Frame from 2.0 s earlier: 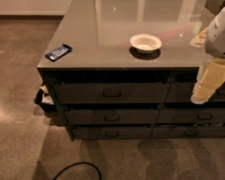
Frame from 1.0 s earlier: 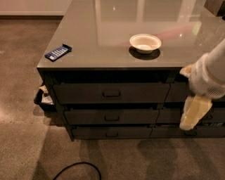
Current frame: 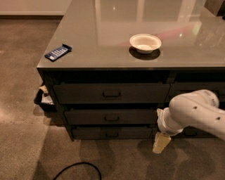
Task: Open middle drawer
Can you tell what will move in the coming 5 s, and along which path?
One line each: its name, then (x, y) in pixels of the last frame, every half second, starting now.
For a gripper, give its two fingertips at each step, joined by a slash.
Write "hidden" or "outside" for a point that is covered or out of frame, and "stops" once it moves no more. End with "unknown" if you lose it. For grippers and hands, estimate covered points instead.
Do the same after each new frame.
robot gripper: (157, 110)/(156, 152) (159, 107)/(155, 148) (155, 107)/(151, 146) (149, 108)/(146, 143) (144, 109)/(140, 141) (141, 108)/(136, 138) (136, 108)/(132, 136) (135, 107)/(132, 136) (133, 107)/(133, 136) (132, 106)/(132, 136) (132, 105)/(131, 135)

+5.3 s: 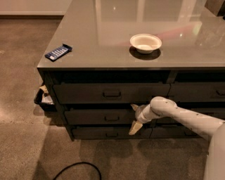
dark gray drawer with metal handle: (112, 116) (112, 116) (112, 116) (112, 116) (112, 118) (112, 120) (112, 119) (112, 119) (112, 119) (112, 120) (112, 122)
robot gripper: (131, 105)/(130, 134) (131, 104)/(129, 131) (130, 106)/(128, 128) (129, 107)/(127, 123) (128, 110)/(128, 122) (128, 112)/(128, 123) (131, 109)/(130, 131) (133, 111)/(134, 139) (133, 112)/(135, 144) (133, 116)/(134, 139) (133, 120)/(134, 131)

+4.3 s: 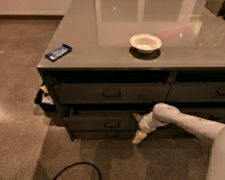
dark gray drawer with metal handle: (112, 120) (112, 122) (112, 124) (112, 126) stops
robot gripper: (133, 114)/(134, 142) (133, 118)/(134, 134) (133, 125)/(134, 131) (134, 127)/(135, 132) (136, 130)/(136, 134) (137, 130)/(138, 139) (137, 121)/(140, 147) (138, 115)/(141, 150) (139, 117)/(141, 147) (140, 122)/(141, 143) (141, 127)/(141, 139)

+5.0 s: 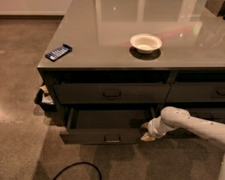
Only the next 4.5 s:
dark gray drawer with metal handle: (112, 127) (112, 131) (112, 131) (112, 130) (112, 130) (112, 130) (112, 131) (112, 133) (112, 139) (112, 144)
robot gripper: (141, 127)/(141, 139) (143, 135)/(144, 145) (143, 135)/(144, 147) (143, 132)/(146, 152) (141, 134)/(151, 169) (140, 134)/(152, 171) (139, 136)/(149, 166) (140, 139)/(146, 161) (142, 145)/(146, 159) (143, 151)/(145, 157)

